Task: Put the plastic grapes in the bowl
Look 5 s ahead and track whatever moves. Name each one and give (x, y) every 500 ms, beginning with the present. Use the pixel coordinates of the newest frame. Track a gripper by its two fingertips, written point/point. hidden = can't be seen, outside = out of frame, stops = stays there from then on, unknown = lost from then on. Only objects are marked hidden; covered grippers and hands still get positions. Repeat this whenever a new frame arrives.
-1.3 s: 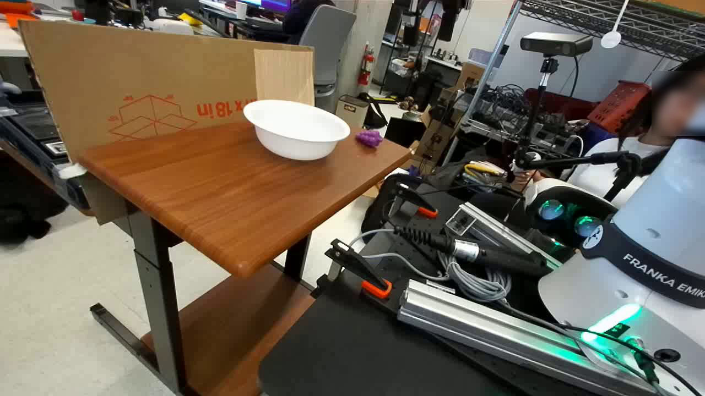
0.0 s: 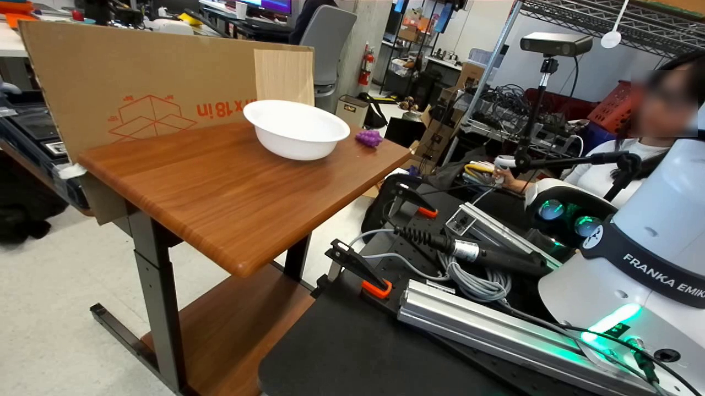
gripper: (438, 32)/(402, 16) (412, 49)/(377, 38) (398, 60)/(364, 54) (394, 76)/(366, 74) (408, 102)/(382, 103) (405, 105)/(379, 108) (389, 114)/(364, 119) (375, 130)/(349, 136) (373, 133)/(346, 138) (369, 137)/(347, 140) (365, 139)/(355, 139)

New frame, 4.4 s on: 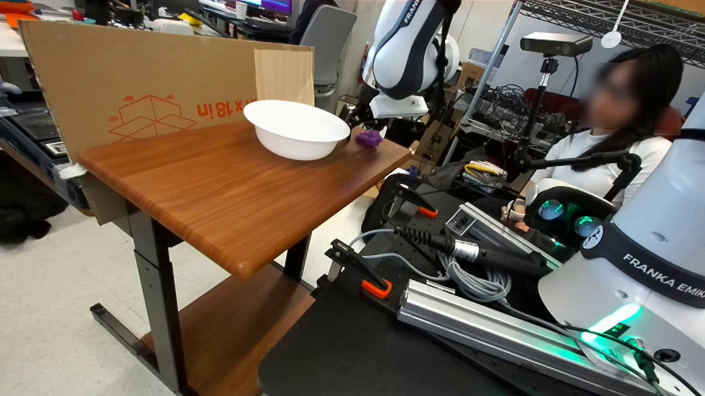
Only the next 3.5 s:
purple plastic grapes: (369, 139) (366, 141) (361, 96) (343, 55) (325, 81) (299, 119) (282, 132) (281, 133)
gripper: (372, 136)/(346, 139) (364, 139)/(354, 139) (363, 110)/(353, 108) (336, 42)/(324, 35) (323, 83)/(311, 78) (298, 114)/(285, 113) (292, 117)/(262, 114) (308, 112)/(269, 110)

